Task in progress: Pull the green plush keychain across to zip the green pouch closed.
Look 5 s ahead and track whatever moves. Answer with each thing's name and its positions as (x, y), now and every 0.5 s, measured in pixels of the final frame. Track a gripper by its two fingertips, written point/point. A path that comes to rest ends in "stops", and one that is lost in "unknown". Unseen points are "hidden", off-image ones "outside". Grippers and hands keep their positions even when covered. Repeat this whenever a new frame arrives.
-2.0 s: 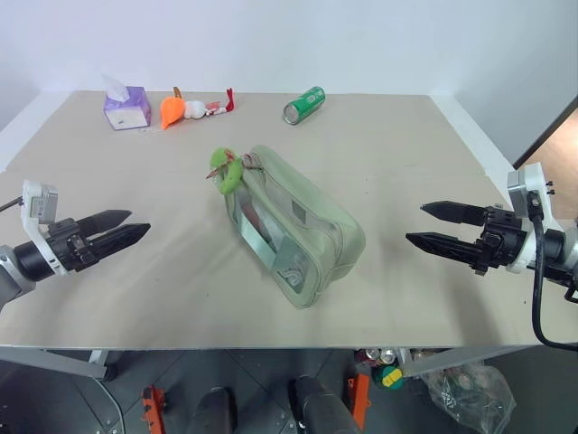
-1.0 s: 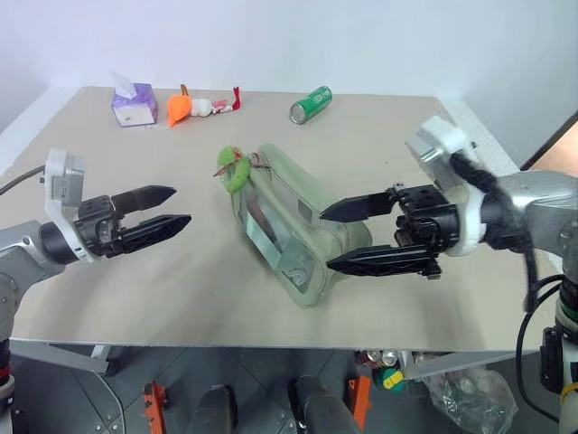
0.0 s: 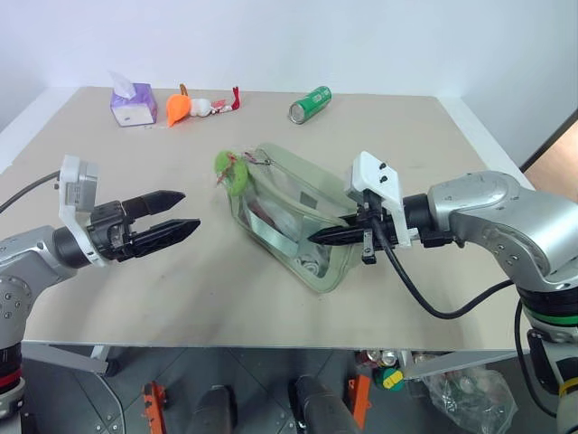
green zippered pouch: (296, 215) (282, 210) (273, 235) (273, 236) (275, 238) (275, 238) (275, 239) (274, 241) stops
green plush keychain: (231, 173) (218, 201) (212, 244) (214, 242) (215, 243) (216, 243) (216, 244) (216, 249) (214, 253) stops
left gripper: (186, 195)/(201, 222) (165, 177)/(181, 195) (152, 171)/(166, 184) (150, 173)/(164, 186) (164, 179)/(176, 195) (187, 189)/(195, 215) (202, 195)/(208, 229) (197, 203)/(206, 236) (187, 227)/(200, 265) (182, 230)/(194, 270) (173, 241)/(185, 273)
right gripper: (323, 223)/(307, 239) (334, 211)/(314, 229) (333, 224)/(317, 250) (320, 223)/(324, 268) (335, 210)/(346, 264) (340, 219)/(346, 271) (343, 228)/(344, 271) (346, 243)/(342, 255) stops

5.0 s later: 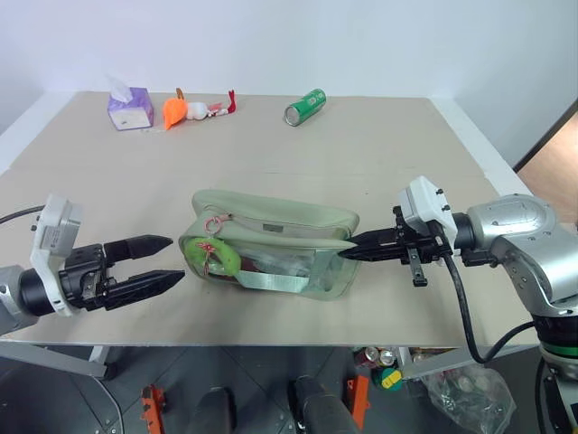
green plush keychain: (213, 256) (213, 256) (213, 256) (213, 253) (214, 250) (216, 241) (221, 250) (221, 222) (212, 199) (223, 199) (226, 198)
left gripper: (173, 241)/(185, 273) (176, 254)/(187, 287) (184, 253)/(197, 279) (187, 253)/(200, 278) (191, 251)/(204, 276) (198, 241)/(212, 264) (210, 245)/(214, 252) (204, 204)/(209, 212) (215, 163)/(219, 169) (239, 169)/(244, 175) (231, 160)/(237, 167)

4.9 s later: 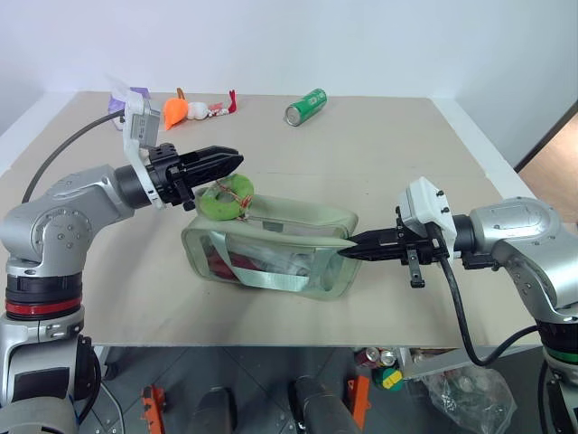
green zippered pouch: (270, 243) (270, 243) (270, 243) (270, 243) (272, 245) (278, 245) (283, 246) stops
left gripper: (238, 152)/(244, 158) (203, 190)/(210, 201) (173, 218)/(183, 235) (191, 231)/(204, 252) (206, 228)/(211, 235) (212, 228)/(216, 232) (216, 229)/(220, 232) stops
right gripper: (342, 241)/(338, 252) (341, 241)/(337, 253) (340, 241)/(336, 254) (340, 241)/(336, 254) (341, 242)/(337, 254) (358, 217)/(351, 250) (338, 177)/(330, 219) (299, 151)/(296, 201) (260, 172)/(268, 219) (253, 178)/(258, 209) (246, 184)/(249, 199)

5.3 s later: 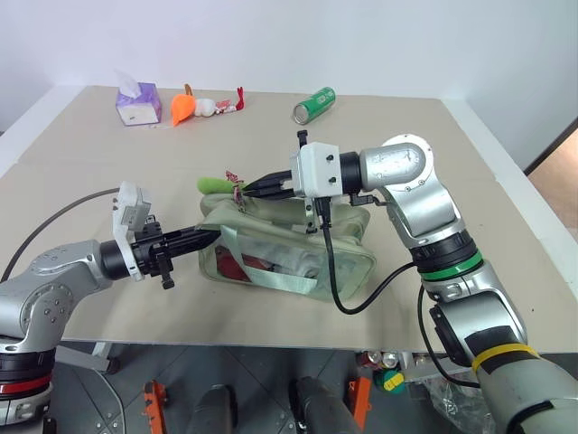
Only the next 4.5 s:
green zippered pouch: (284, 247) (284, 247) (284, 247) (284, 247) (286, 247) (288, 246) (294, 244) (301, 241) stops
green plush keychain: (224, 186) (224, 186) (224, 186) (221, 189) (213, 192) (215, 180) (265, 161) (354, 175) (381, 227) (396, 258)
left gripper: (217, 230)/(221, 233) (217, 229)/(221, 233) (218, 228)/(222, 232) (219, 227)/(223, 231) (219, 227)/(224, 231) (221, 227)/(225, 230) (225, 226)/(230, 230) (233, 227)/(237, 231) stops
right gripper: (242, 188)/(243, 193) (266, 142)/(266, 174) (256, 140)/(258, 186) (233, 155)/(243, 201) (224, 167)/(233, 195) (230, 160)/(236, 172) (279, 146)/(283, 158) (367, 166)/(370, 175) (388, 221)/(389, 228) (398, 254)/(398, 260)

